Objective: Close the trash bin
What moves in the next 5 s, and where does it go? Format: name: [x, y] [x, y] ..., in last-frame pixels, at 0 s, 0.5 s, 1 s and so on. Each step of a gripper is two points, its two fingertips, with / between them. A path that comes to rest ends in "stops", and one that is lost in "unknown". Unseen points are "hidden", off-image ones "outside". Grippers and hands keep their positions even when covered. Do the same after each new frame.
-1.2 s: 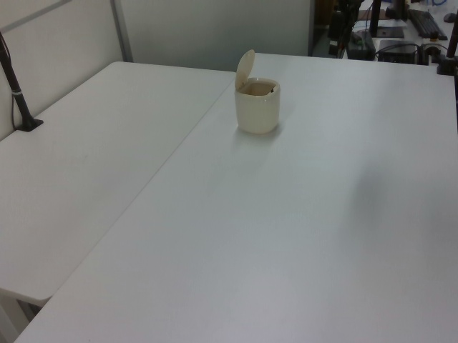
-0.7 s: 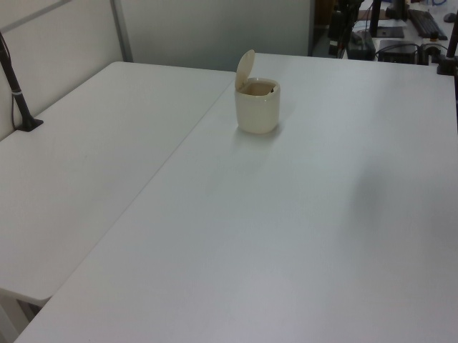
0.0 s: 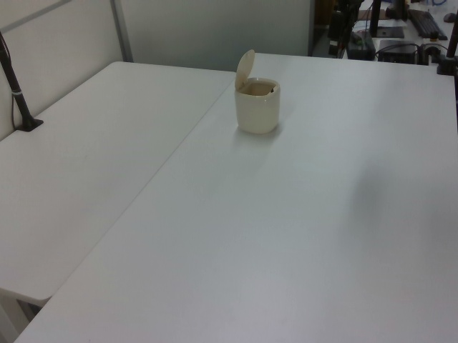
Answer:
gripper: [344, 42]/[333, 54] [345, 40]/[334, 52] [312, 24]/[299, 35] [291, 5]/[270, 8] [270, 20]/[255, 18] [250, 33]/[250, 33] [248, 47]/[248, 47] [246, 45]/[246, 45] [243, 44]/[243, 44] [243, 52]/[243, 52] [247, 59]/[247, 59]

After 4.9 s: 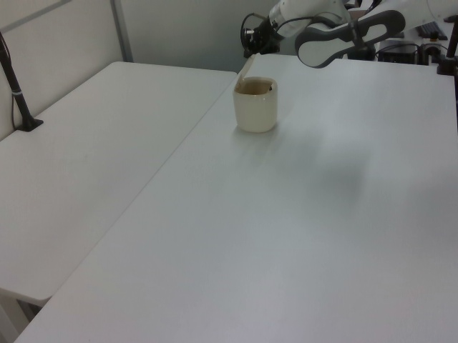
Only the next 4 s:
cream bin lid: [245, 70] [253, 79] [257, 84] stops
gripper: [246, 55]/[245, 55] [254, 71]/[254, 71] [265, 82]/[265, 82] [266, 82]/[266, 82] [286, 51]/[286, 51] [318, 45]/[317, 45] [343, 50]/[339, 54] [349, 40]/[342, 53] [352, 38]/[343, 51]

